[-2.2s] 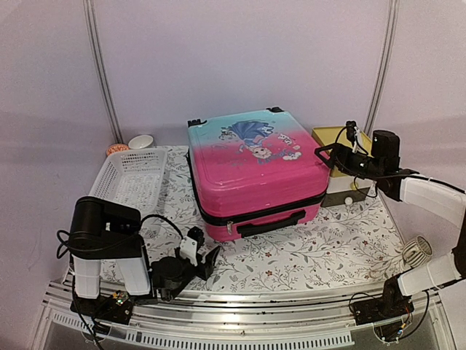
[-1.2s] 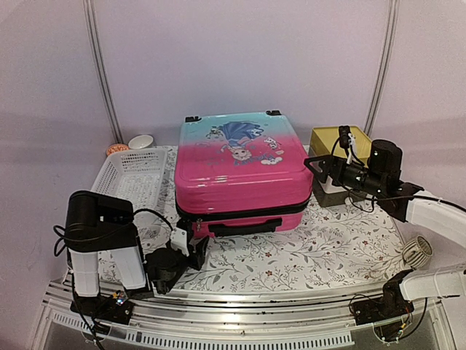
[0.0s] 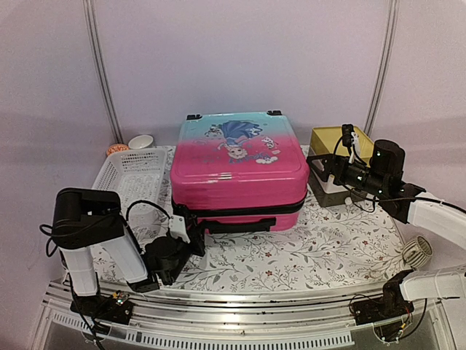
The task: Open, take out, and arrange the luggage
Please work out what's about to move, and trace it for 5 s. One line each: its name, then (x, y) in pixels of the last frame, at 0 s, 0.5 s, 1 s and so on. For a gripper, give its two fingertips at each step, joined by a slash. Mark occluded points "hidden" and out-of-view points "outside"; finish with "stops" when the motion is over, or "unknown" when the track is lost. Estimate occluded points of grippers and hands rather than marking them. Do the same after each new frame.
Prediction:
pink and teal suitcase: (238, 174) (237, 174) (237, 174) (237, 174) (236, 175) (230, 176) stops
robot's left gripper: (196, 218)/(204, 220) (190, 219)/(190, 219) (187, 219)/(188, 219) (187, 220)/(188, 220) (180, 218)/(180, 218) (165, 215)/(165, 215) (162, 214)/(164, 215) (153, 208)/(166, 210) (131, 175)/(154, 169) (139, 171)/(158, 164) (160, 170)/(173, 164)
robot's right gripper: (307, 160)/(321, 161) (307, 160)/(321, 161) (304, 148)/(320, 146) (264, 158)/(284, 149) (268, 157)/(289, 151) (272, 158)/(293, 152) (272, 160)/(295, 155) (275, 161)/(297, 157) (279, 163)/(301, 160) (283, 159)/(305, 158) (280, 162)/(300, 162)

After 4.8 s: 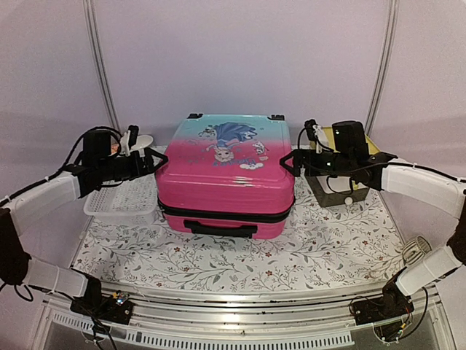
pink and teal suitcase: (228, 176) (229, 176) (258, 178) (260, 179) (262, 179) (262, 179) (262, 179) (263, 179) (263, 179) (261, 178) (258, 176)
robot's left gripper: (150, 166)/(167, 159) (164, 171)/(177, 164) (199, 188)/(211, 185) (205, 197)/(218, 199) (197, 230)/(207, 238) (215, 237)/(227, 249) (219, 232)/(231, 241) (221, 232)/(232, 238) (215, 233)/(228, 241) (203, 233)/(217, 240) (198, 234)/(211, 241)
robot's right gripper: (281, 162)/(302, 162) (280, 160)/(302, 160) (288, 150)/(310, 148) (276, 149)/(299, 142) (250, 168)/(271, 154) (239, 188)/(259, 165) (238, 185)/(259, 162) (240, 180)/(262, 159) (250, 198)/(266, 168) (249, 201)/(261, 171) (235, 198)/(248, 168)

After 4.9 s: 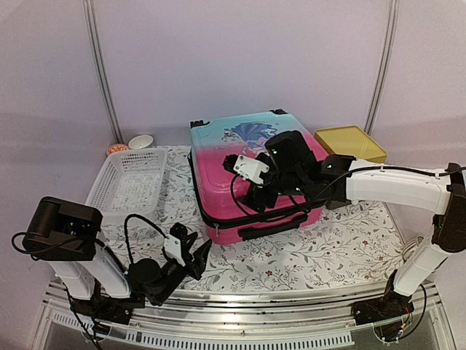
robot's left gripper: (198, 234)/(211, 241) (200, 233)/(215, 240) (209, 231)/(227, 239) (214, 233)/(229, 238) (212, 232)/(228, 236) (211, 233)/(225, 236) (213, 230)/(223, 232) (214, 230)/(214, 230) (206, 230)/(206, 230) (200, 220)/(200, 220) (196, 203)/(196, 203)
robot's right gripper: (238, 199)/(250, 169) (248, 157)/(268, 132) (267, 148)/(289, 136) (266, 148)/(289, 139) (268, 152)/(290, 143) (268, 152)/(290, 143) (268, 152)/(290, 143) (268, 155)/(289, 145) (267, 160)/(288, 150) stops

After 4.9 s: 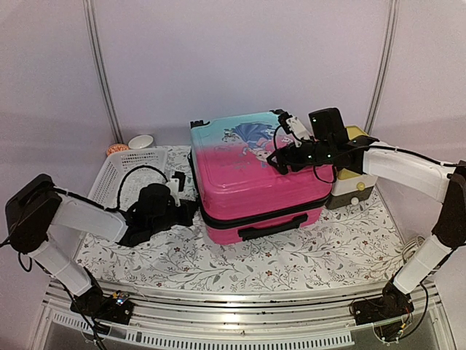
pink and teal suitcase: (258, 176) (258, 174) (258, 174) (258, 174) (258, 174) (258, 174) (258, 174) (259, 174) (264, 175) (274, 183) (277, 186)
robot's left gripper: (196, 203)/(196, 203) (193, 192)/(193, 192) (181, 188)/(191, 189) (153, 171)/(177, 171) (162, 148)/(184, 147) (188, 157)/(204, 150) (196, 167)/(208, 158) (199, 176)/(212, 168) (208, 183)/(223, 176) (239, 206)/(258, 202) (254, 223)/(275, 221)
robot's right gripper: (268, 161)/(289, 150) (276, 159)/(299, 149) (298, 150)/(325, 147) (320, 143)/(344, 152) (324, 149)/(347, 160) (315, 154)/(336, 166) (305, 137)/(327, 147) (296, 136)/(315, 143) (299, 139)/(317, 142) (310, 139)/(329, 141) (310, 139)/(329, 139)

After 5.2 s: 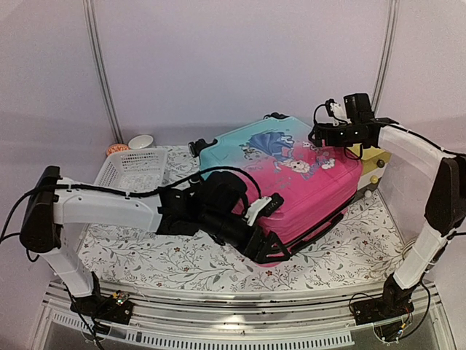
pink and teal suitcase: (277, 187) (277, 187) (277, 187) (277, 187) (277, 187) (277, 187) (277, 187) (273, 188) (266, 189) (261, 187) (261, 187)
robot's left gripper: (270, 245)/(289, 255) (237, 213)/(258, 224) (172, 161)/(191, 157) (174, 144)/(186, 133) (184, 146)/(195, 134) (193, 148)/(203, 136) (194, 149)/(202, 138) (187, 155)/(194, 146) (176, 165)/(184, 157) (170, 171)/(180, 164) (169, 173)/(179, 166)
robot's right gripper: (307, 138)/(329, 139) (304, 134)/(328, 135) (329, 137)/(355, 144) (335, 153)/(358, 167) (339, 158)/(360, 176) (335, 166)/(354, 184) (335, 166)/(353, 185) (331, 163)/(349, 181) (323, 155)/(341, 171) (319, 150)/(337, 164) (321, 173)/(336, 187)

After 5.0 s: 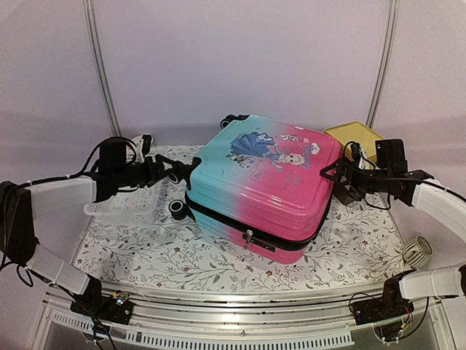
pink and teal suitcase: (261, 187) (254, 179) (253, 178) (253, 177) (250, 174) (250, 173) (250, 173) (252, 172) (258, 169) (261, 167) (261, 167)
robot's left gripper: (169, 173)/(179, 166) (168, 180)/(179, 173) (171, 186)/(180, 181) (171, 187)/(180, 181) (179, 190)/(188, 186) (175, 186)/(185, 183) (152, 160)/(167, 156) (164, 165)/(176, 161) (179, 173)/(189, 169) (186, 189)/(196, 186) (180, 181)/(190, 178)
robot's right gripper: (320, 173)/(335, 187) (307, 154)/(320, 169) (315, 155)/(332, 165) (311, 171)/(325, 181) (301, 150)/(314, 162) (308, 167)/(326, 173) (299, 186)/(317, 187) (296, 195)/(314, 192) (308, 185)/(328, 187) (311, 174)/(332, 175) (294, 208)/(306, 210)

